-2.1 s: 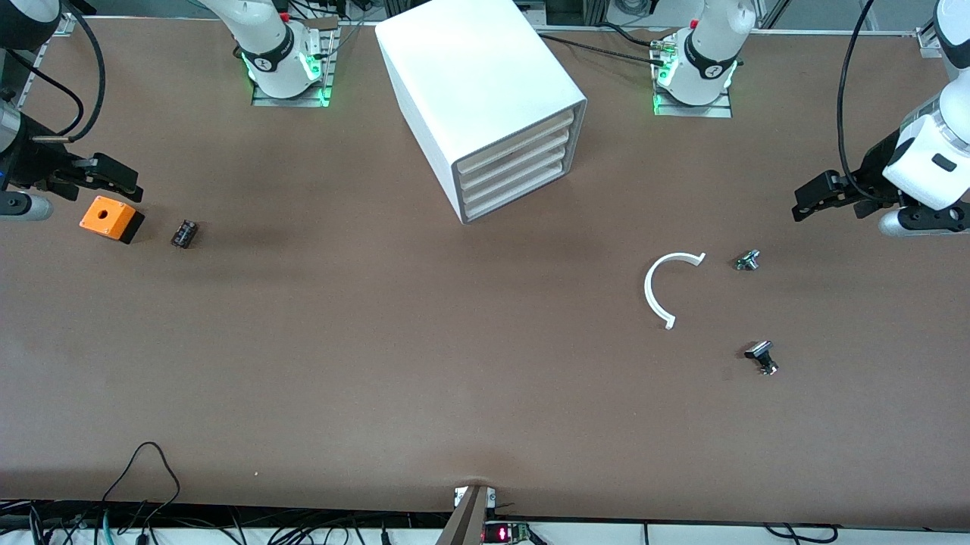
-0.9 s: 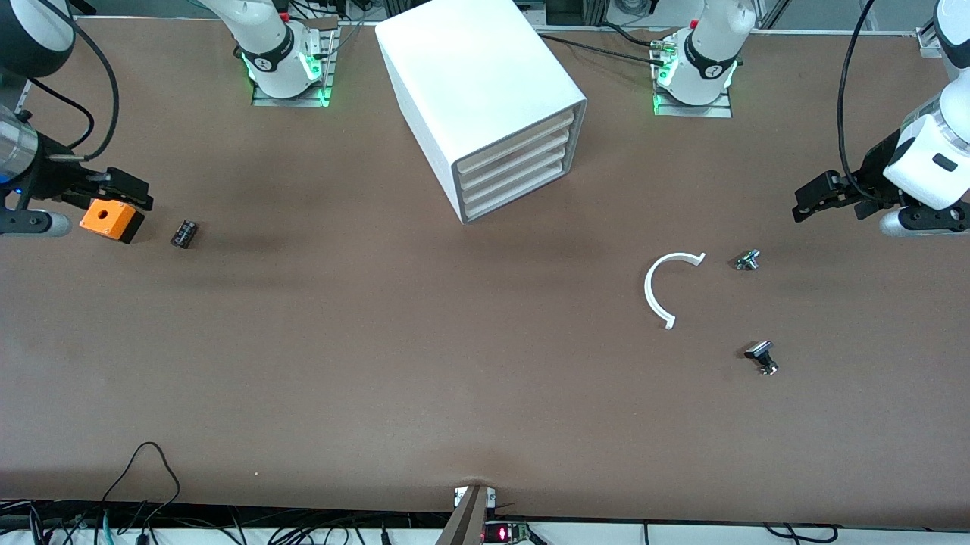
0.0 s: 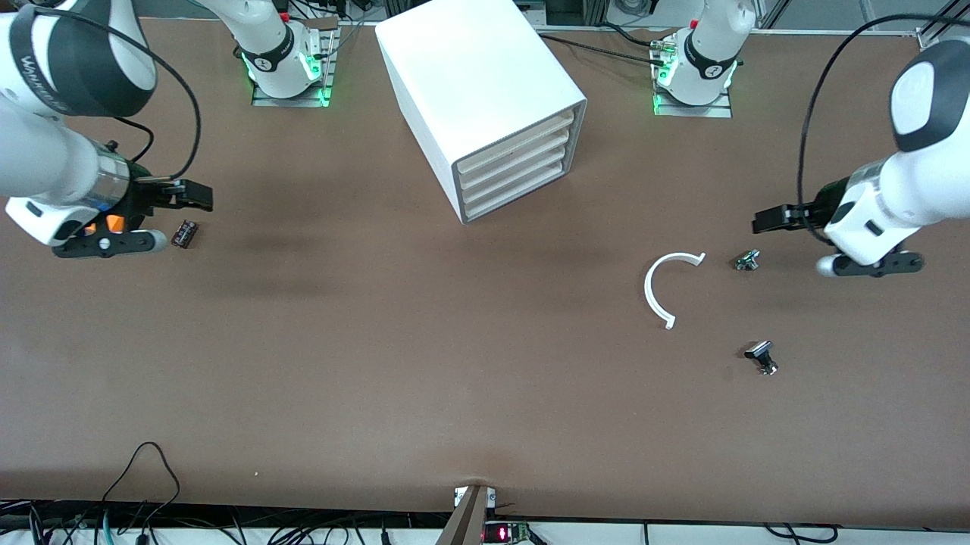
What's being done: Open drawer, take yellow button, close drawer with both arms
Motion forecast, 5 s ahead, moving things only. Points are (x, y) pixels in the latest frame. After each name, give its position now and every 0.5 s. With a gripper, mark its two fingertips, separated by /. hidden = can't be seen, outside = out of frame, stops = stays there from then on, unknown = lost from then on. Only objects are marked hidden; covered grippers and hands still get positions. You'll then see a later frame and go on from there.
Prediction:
white drawer: (490, 83) (490, 83) (490, 83) (490, 83) (490, 83) (490, 83) (490, 83) (490, 83) (494, 93) (513, 127) (540, 175)
robot's left gripper: (752, 227)/(801, 225) (638, 199)/(676, 203) (566, 157)/(594, 165) (530, 135)/(554, 147) (535, 127)/(553, 145) (538, 120)/(553, 139) (537, 120)/(546, 133) (531, 123)/(539, 134) (531, 125)/(534, 129) (562, 182)/(564, 185) (585, 212)/(588, 215)
robot's right gripper: (154, 210)/(208, 206) (155, 209)/(209, 205) (155, 210)/(209, 205) (159, 211)/(213, 205) (163, 212)/(216, 205) (166, 215)/(220, 207) (173, 218)/(226, 208) (173, 222)/(226, 213) (169, 228)/(223, 216) (186, 242)/(239, 225) (221, 268)/(273, 245)

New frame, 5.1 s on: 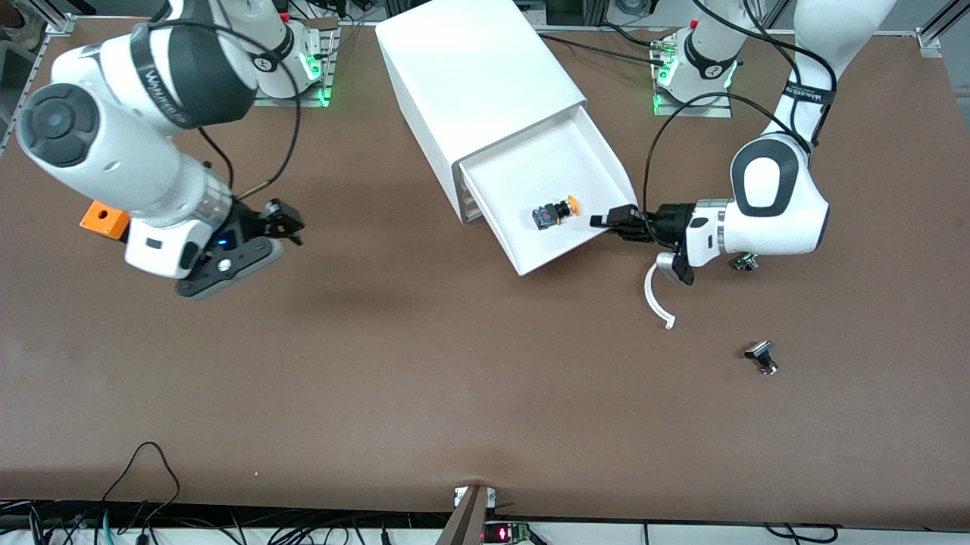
robot's left gripper: (590, 222)/(594, 226) (607, 255)/(627, 270) (673, 273)/(711, 300) (768, 256)/(817, 284) (829, 208)/(893, 225) (831, 202)/(895, 212) (829, 209)/(893, 216) stops
robot's right gripper: (243, 268)/(293, 243) (332, 266)/(371, 222) (426, 251)/(440, 200) (484, 218)/(477, 170) (502, 219)/(488, 174) (526, 217)/(509, 176) (540, 229)/(522, 190) (548, 224)/(530, 186) (550, 230)/(532, 192) (552, 233)/(537, 197) (552, 225)/(544, 205)

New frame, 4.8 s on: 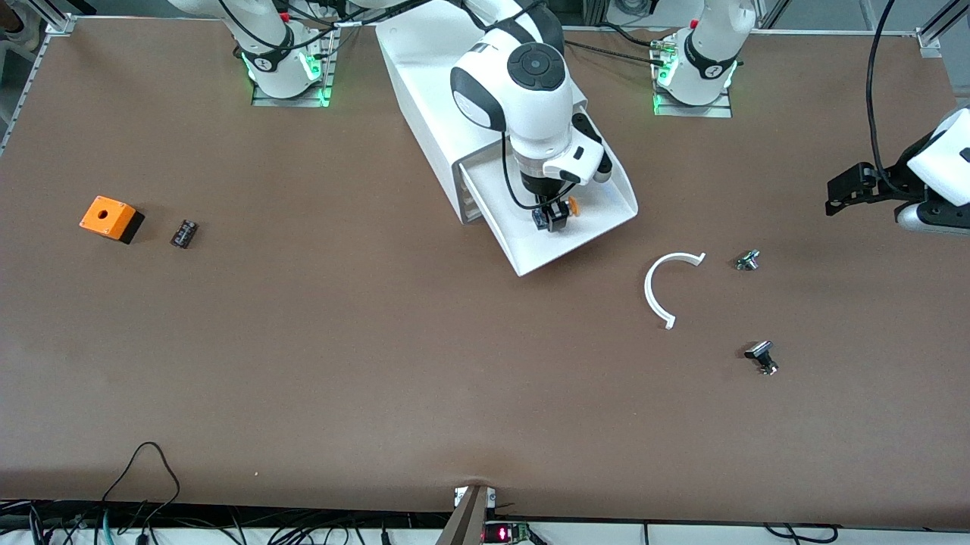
white drawer: (547, 186) (547, 186) (547, 186) (547, 186) (547, 186) (547, 186) (547, 186) (547, 186) (547, 186) (546, 186) (534, 168)
yellow button with black body: (555, 213) (555, 213) (545, 206) (483, 248) (414, 295) (348, 318) (304, 312) (272, 291) (249, 276) stops
robot's left gripper: (830, 210)/(893, 217) (830, 211)/(893, 217) (830, 211)/(893, 217) (829, 211)/(893, 217) (824, 210)/(888, 217) (809, 207)/(870, 215) (762, 223)/(818, 235) (730, 244)/(782, 247) (648, 269)/(692, 258) (585, 263)/(625, 250) (560, 242)/(600, 230)
robot's right gripper: (552, 228)/(540, 201) (549, 227)/(543, 210) (541, 219)/(536, 202) (486, 250)/(486, 229) (401, 309)/(407, 288) (332, 332)/(345, 313) (275, 313)/(293, 302) (246, 282)/(262, 276) (227, 278)/(254, 266) (224, 294)/(264, 276) (236, 293)/(278, 276)

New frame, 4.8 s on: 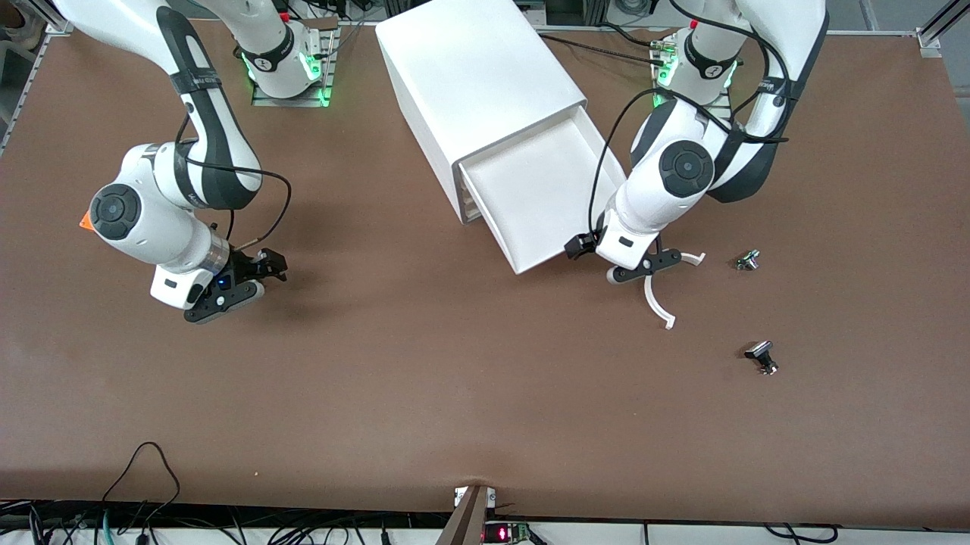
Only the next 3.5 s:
white drawer: (544, 185) (522, 147) (496, 96) (490, 83) stops
robot's left gripper: (574, 255)/(613, 242) (547, 219)/(587, 208) (520, 168)/(560, 161) (519, 158)/(560, 151) (576, 203)/(618, 203) (687, 216)/(735, 224) (757, 195)/(815, 201) (779, 203)/(838, 206)
robot's right gripper: (239, 295)/(280, 278) (232, 292)/(275, 276) (221, 273)/(268, 255) (193, 250)/(247, 234) (88, 221)/(147, 217) (87, 189)/(146, 193) (69, 189)/(128, 193) (62, 202)/(121, 206)

